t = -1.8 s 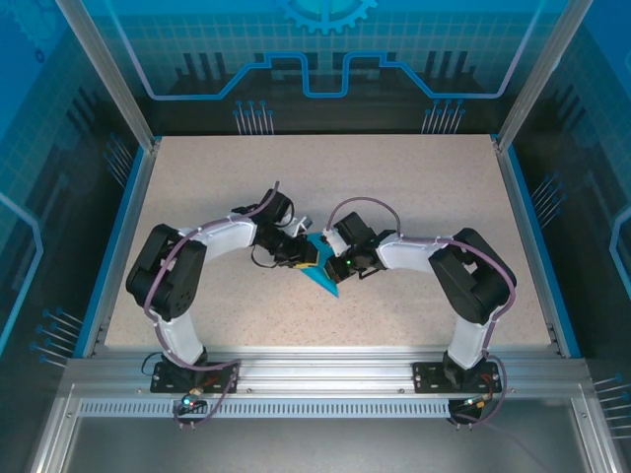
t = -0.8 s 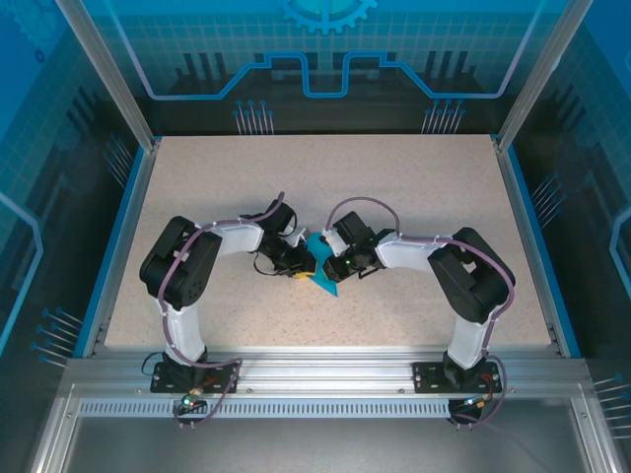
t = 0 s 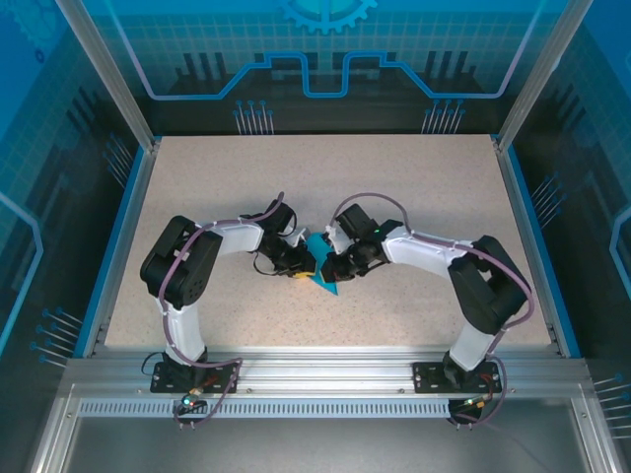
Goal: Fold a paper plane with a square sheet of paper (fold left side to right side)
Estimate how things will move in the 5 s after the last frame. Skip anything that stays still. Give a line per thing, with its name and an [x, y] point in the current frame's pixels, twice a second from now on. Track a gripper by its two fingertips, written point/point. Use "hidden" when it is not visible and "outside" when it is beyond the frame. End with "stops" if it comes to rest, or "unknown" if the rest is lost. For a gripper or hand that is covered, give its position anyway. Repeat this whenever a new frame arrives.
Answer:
robot's right gripper: [324, 280]/[325, 279] [319, 284]/[320, 284] [325, 289]/[326, 289] [327, 290]/[328, 290] [334, 297]/[335, 297] [341, 304]/[341, 304] [327, 289]/[328, 289] [331, 291]/[331, 291] stops

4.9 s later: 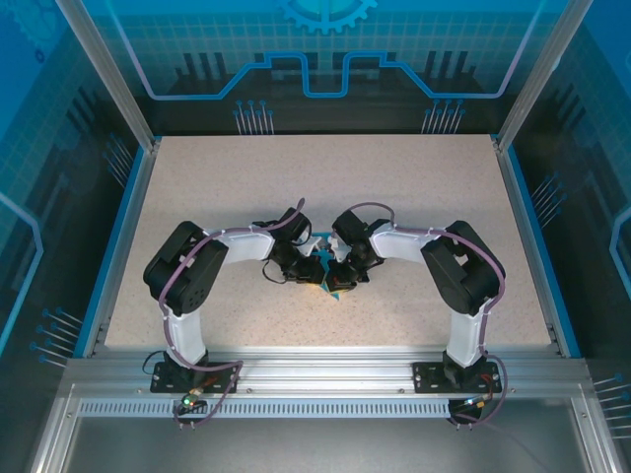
robot's left gripper: [319, 283]/[321, 283] [306, 274]/[308, 274] [297, 268]/[302, 268] [287, 254]/[298, 251] [298, 270]/[309, 264] [308, 263]/[313, 260] [312, 255]/[316, 253] [314, 252]/[316, 250] [313, 252]/[316, 250] [307, 253]/[315, 247] [287, 236]/[298, 227]
robot's right gripper: [332, 292]/[332, 292] [332, 293]/[332, 293] [332, 292]/[332, 292] [332, 276]/[342, 274] [335, 270]/[347, 264] [322, 291]/[333, 282] [327, 288]/[336, 281] [324, 287]/[334, 278] [328, 284]/[336, 277] [333, 284]/[333, 284] [330, 283]/[330, 283]

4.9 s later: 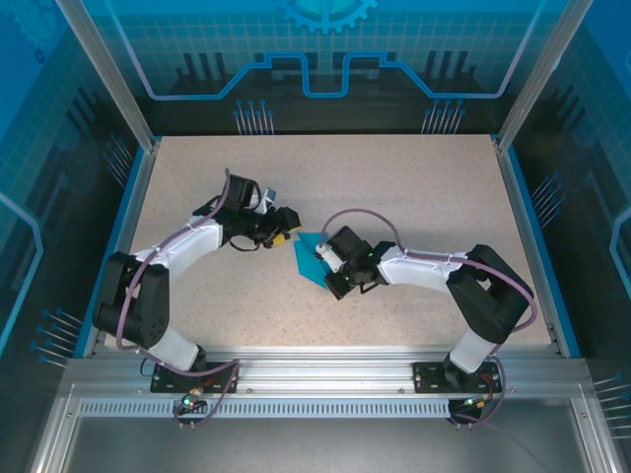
robot's left gripper: [289, 236]/[301, 227] [295, 258]/[302, 253] [304, 268]/[311, 264] stops
robot's right gripper: [331, 284]/[331, 283] [327, 286]/[327, 286] [327, 288]/[327, 288] [327, 291]/[327, 291] [325, 289]/[329, 288] [323, 283]/[331, 280] [318, 273]/[327, 272] [319, 273]/[321, 273] [326, 269]/[326, 269] [329, 273]/[329, 273] [332, 271]/[332, 271]

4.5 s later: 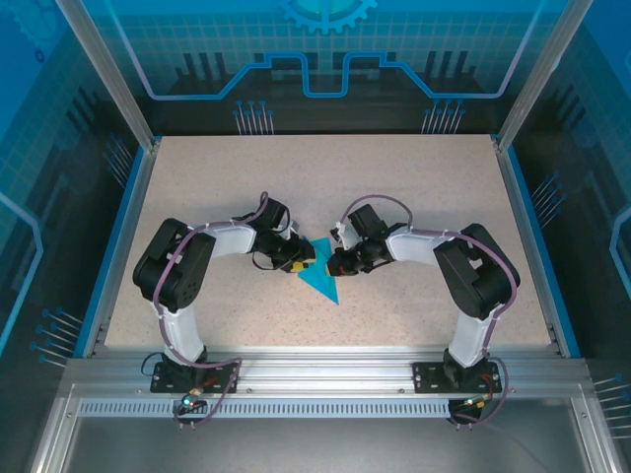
robot's left gripper: [307, 267]/[315, 261] [307, 267]/[315, 261] [307, 267]/[315, 261] [307, 267]/[315, 261] [306, 267]/[314, 262] [306, 267]/[314, 262] [313, 248]/[318, 245] [320, 256]/[320, 256] [317, 261]/[318, 261] stops

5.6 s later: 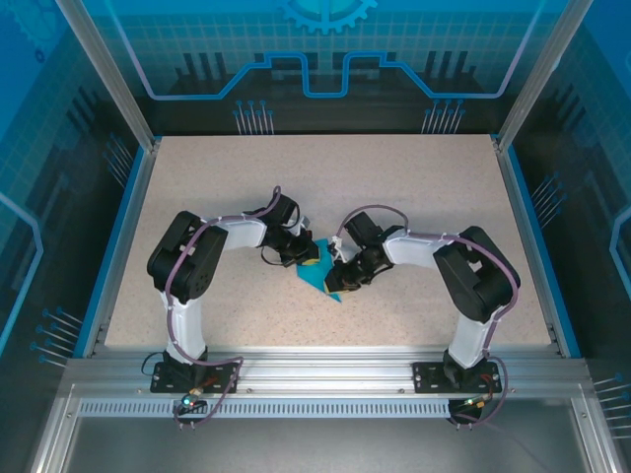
robot's left gripper: [318, 261]/[318, 261] [318, 261]/[318, 261] [318, 261]/[318, 261] [318, 262]/[318, 262] [318, 262]/[318, 262] [318, 262]/[318, 262] [315, 263]/[315, 263] [325, 275]/[326, 275] [324, 278]/[324, 278] [323, 277]/[323, 277] [317, 269]/[317, 269]
robot's right gripper: [327, 292]/[330, 292] [329, 295]/[332, 295] [331, 300]/[334, 300] [338, 312]/[340, 312] [328, 282]/[328, 282] [333, 286]/[333, 286] stops

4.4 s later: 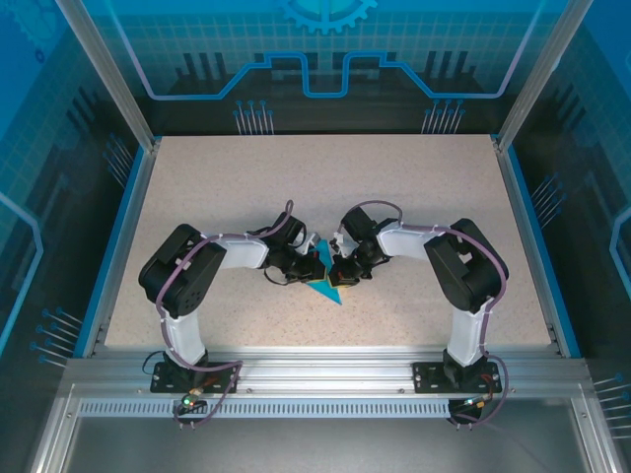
robot's left gripper: [323, 278]/[323, 278] [318, 270]/[318, 270] [304, 257]/[305, 257] [299, 248]/[299, 248] [289, 237]/[289, 237] [305, 245]/[306, 245] [310, 244]/[310, 244] [307, 243]/[308, 243] [295, 231]/[296, 231] [313, 251]/[314, 251] [314, 258]/[315, 258]

